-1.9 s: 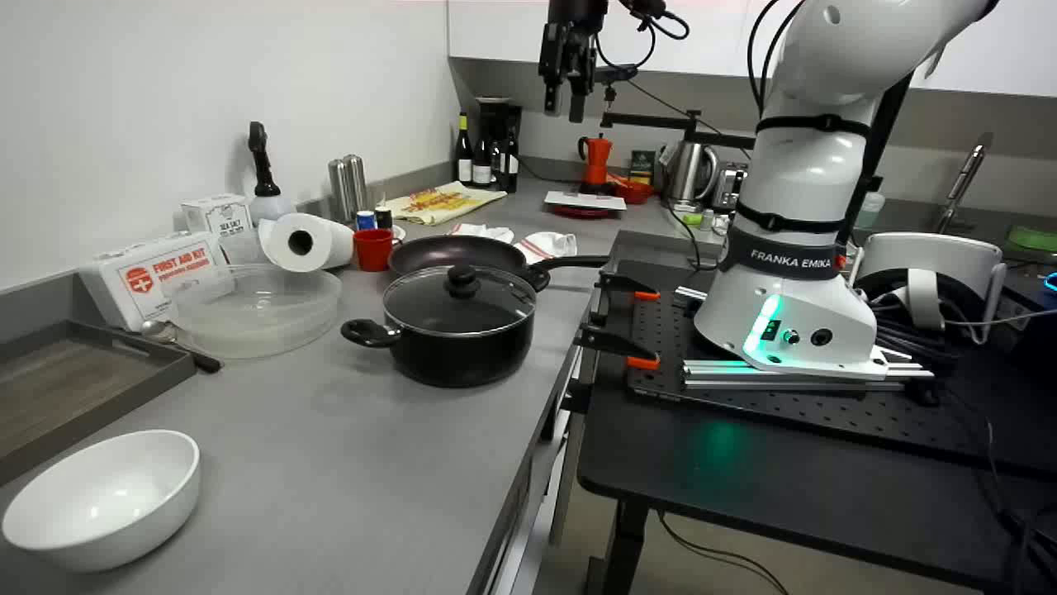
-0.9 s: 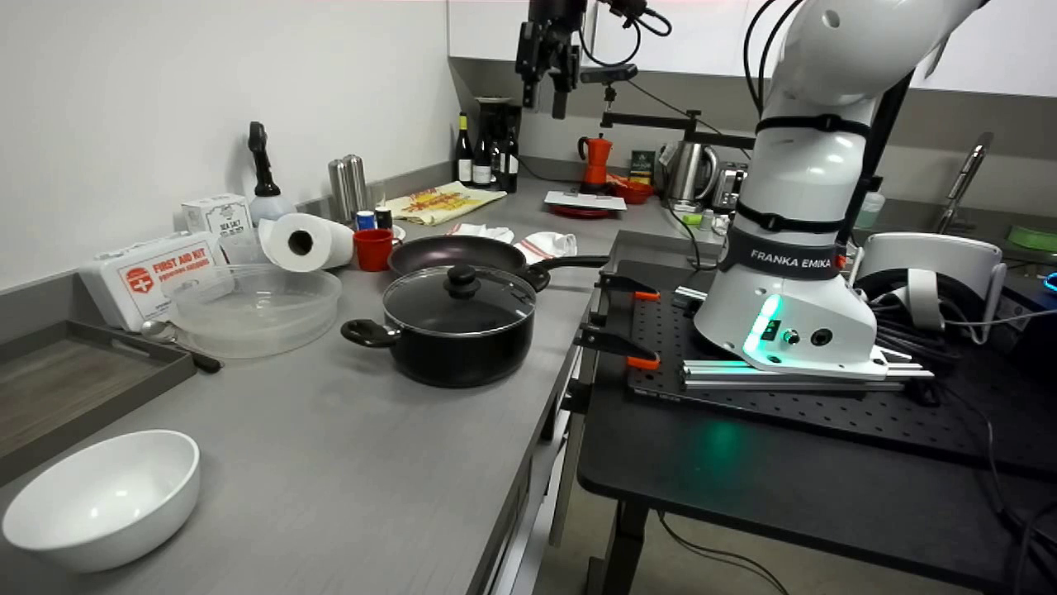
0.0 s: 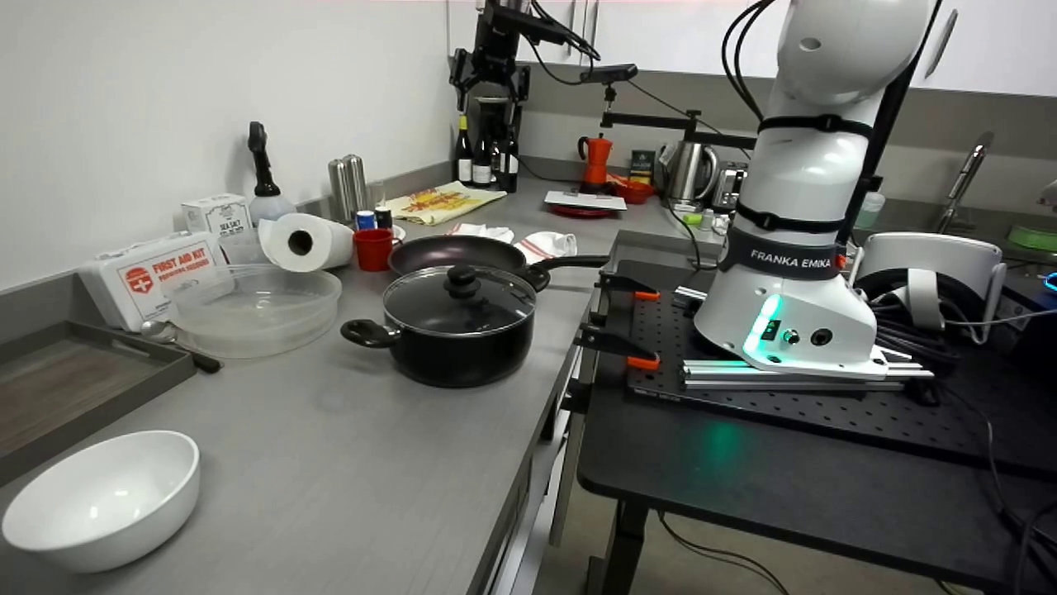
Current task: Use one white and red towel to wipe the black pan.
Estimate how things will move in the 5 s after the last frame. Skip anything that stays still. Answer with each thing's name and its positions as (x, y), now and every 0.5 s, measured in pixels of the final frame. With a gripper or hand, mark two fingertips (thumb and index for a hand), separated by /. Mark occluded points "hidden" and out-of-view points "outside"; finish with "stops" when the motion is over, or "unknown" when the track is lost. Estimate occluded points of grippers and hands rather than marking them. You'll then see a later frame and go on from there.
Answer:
gripper: (505, 123)/(464, 117) (512, 145)/(473, 138) (525, 173)/(489, 169) (547, 188)/(513, 185) (561, 213)/(528, 213) (559, 213)/(527, 213) (563, 216)/(531, 215) (572, 226)/(540, 228) (580, 242)/(549, 248) (576, 248)/(554, 253) (567, 250)/(562, 251)

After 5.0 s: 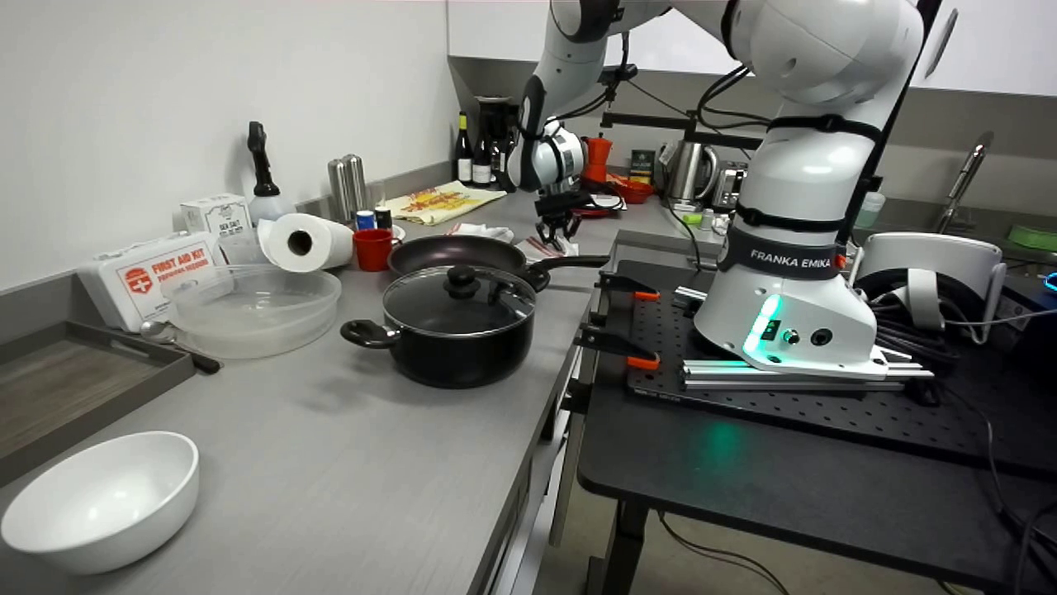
white towel with red stripes: (547, 246) (551, 239) (550, 228) (531, 218) (513, 214) (508, 217) (506, 223) (508, 234) (505, 242) stops
white VR controller: hidden hidden hidden hidden hidden hidden hidden (1054, 212) (1047, 232) (1051, 230) (1050, 166)
gripper: (567, 250)/(562, 251) (568, 231)/(564, 232) (558, 210)/(555, 211) (533, 197)/(530, 199) (512, 194)/(511, 196) (497, 193)/(496, 196) (494, 196)/(494, 199) (505, 212)/(504, 214) (499, 229)/(499, 231) (500, 239)/(501, 241) (501, 241)/(501, 242)

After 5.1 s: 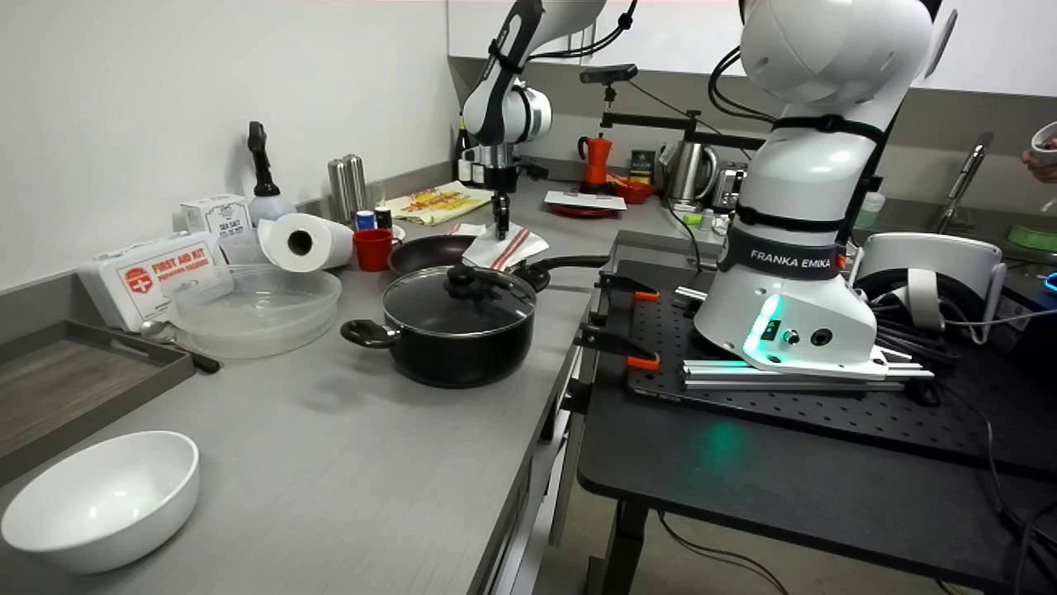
white towel with red stripes: (504, 250) (501, 252) (499, 255) (487, 257) (457, 262) (433, 264) (442, 263) (450, 262) (464, 260) (463, 261) (458, 267)
white VR controller: (1049, 145) (1049, 177) (1049, 208) (1037, 208) (1032, 207) hidden hidden (1054, 178) (1054, 178) hidden hidden
human hand: (1047, 144)/(1024, 157) (1047, 174)/(1024, 186) (1047, 205)/(1024, 215) (1030, 202)/(1007, 208) (1029, 202)/(1005, 210) (1055, 204)/(1048, 219) (1053, 194)/(1043, 206) (1051, 185)/(1038, 193) (1050, 180)/(1036, 187) outside outside
gripper: (501, 241)/(502, 242) (499, 251)/(499, 252) (491, 266)/(492, 267) (479, 264)/(479, 266) (449, 261)/(449, 263) (420, 269)/(421, 272) (413, 273)/(414, 275) (430, 267)/(431, 269) (464, 258)/(464, 260) (462, 260)/(462, 262) (445, 270)/(446, 273)

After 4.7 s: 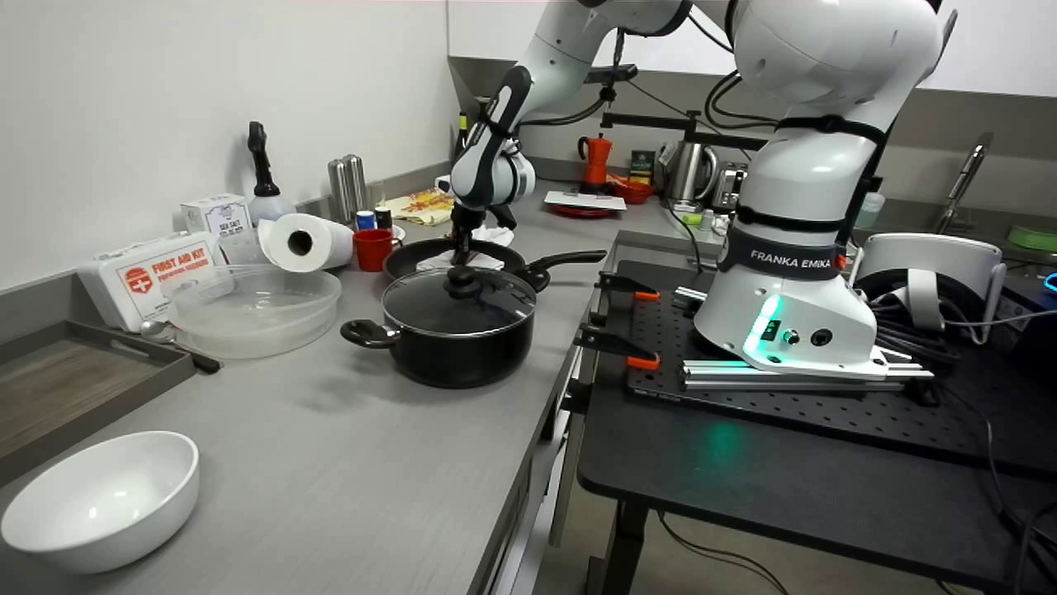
gripper: (452, 265)/(453, 267) (444, 274)/(446, 276) (447, 283)/(449, 286) (450, 289)/(452, 291) (464, 278)/(466, 280) (479, 269)/(480, 272) (466, 275)/(467, 278) (457, 284)/(459, 287) (459, 289)/(461, 292) (463, 292)/(466, 295) (454, 285)/(456, 288)

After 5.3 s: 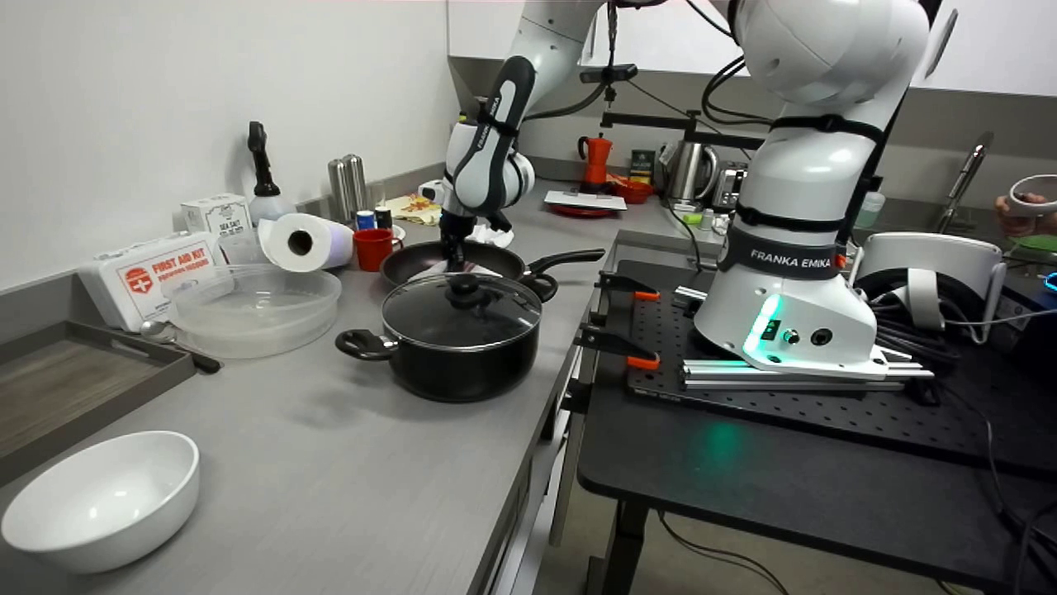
white towel with red stripes: (453, 274) (443, 262) (445, 255) (454, 246) (477, 231) (497, 219) (524, 218) (539, 221) (539, 226) stops
white VR controller: (1032, 202) (1008, 195) (1022, 148) (1024, 115) (994, 118) (996, 122) (999, 122) (1001, 129) (997, 143) stops
human hand: (1026, 197)/(999, 205) (997, 192)/(971, 199) (1013, 148)/(988, 158) (1024, 121)/(996, 133) (1003, 121)/(977, 139) (1006, 125)/(982, 144) (1009, 124)/(986, 142) (1014, 130)/(991, 147) (1010, 144)/(989, 161) stops
gripper: (445, 276)/(446, 279) (437, 256)/(437, 259) (441, 245)/(441, 248) (456, 234)/(456, 235) (479, 210)/(479, 210) (500, 200)/(499, 200) (525, 199)/(524, 199) (542, 201)/(540, 201) (541, 209)/(540, 209) stops

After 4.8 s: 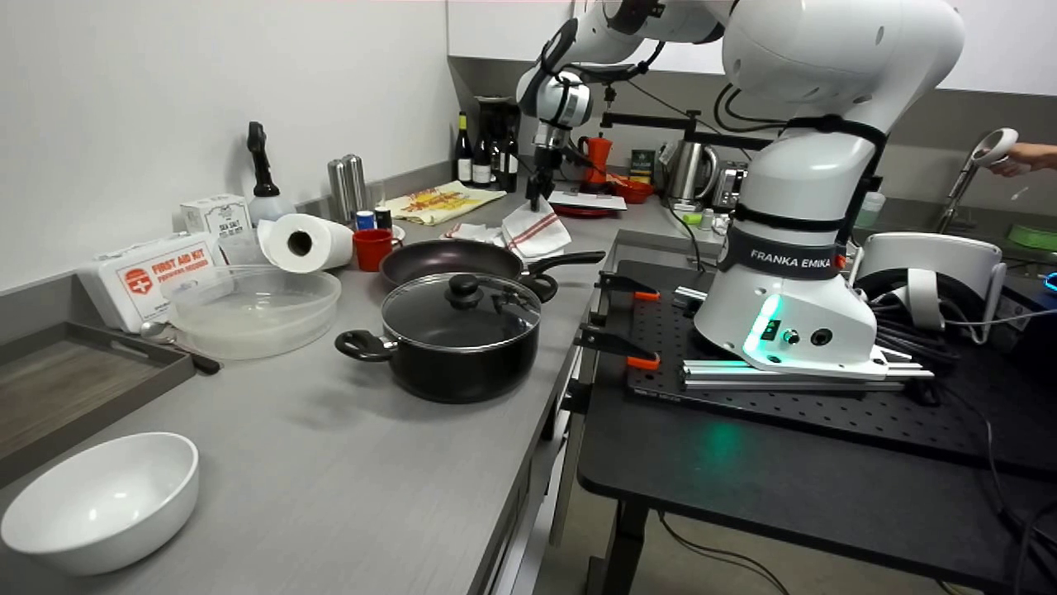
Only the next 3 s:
white VR controller: (994, 149) (994, 149) (996, 142) (1009, 128) (1036, 117) (1050, 114) hidden
human hand: (1009, 149)/(988, 167) (1009, 149)/(986, 167) (1005, 142)/(986, 160) (1003, 130)/(993, 145) (1031, 116)/(1019, 136) (1044, 116)/(1031, 126) outside
gripper: (537, 216)/(536, 215) (540, 216)/(534, 216) (543, 213)/(529, 211) (537, 207)/(523, 209) (526, 202)/(511, 208) (515, 211)/(503, 221) (496, 225)/(492, 235)

